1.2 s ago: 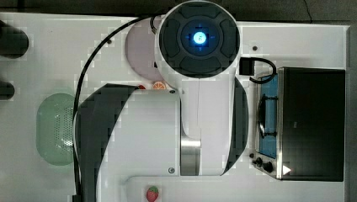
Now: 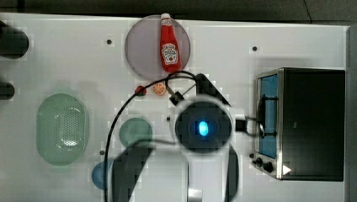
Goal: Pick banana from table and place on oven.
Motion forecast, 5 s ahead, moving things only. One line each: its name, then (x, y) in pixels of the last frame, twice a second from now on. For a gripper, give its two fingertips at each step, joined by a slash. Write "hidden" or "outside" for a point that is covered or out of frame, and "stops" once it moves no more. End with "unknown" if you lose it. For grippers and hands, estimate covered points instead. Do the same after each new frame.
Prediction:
peeled yellow banana: hidden hidden (182, 123) hidden hidden hidden hidden (213, 98) hidden hidden (320, 140)
gripper: (203, 130)/(182, 105) (195, 131)/(179, 110) (192, 132)/(177, 115) (192, 131)/(179, 114) (189, 125)/(184, 118) (190, 121)/(184, 115) (195, 115)/(187, 105) (214, 111)/(204, 98) (279, 109)/(270, 97) (333, 139)/(325, 130) (347, 148)/(326, 126)

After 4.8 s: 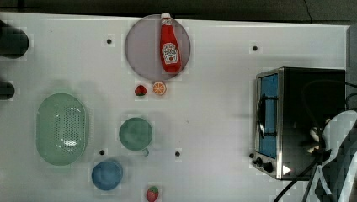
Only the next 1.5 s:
gripper: (342, 148)/(329, 133) (344, 135)/(318, 112) (318, 128)/(291, 103) (249, 137)/(222, 100)

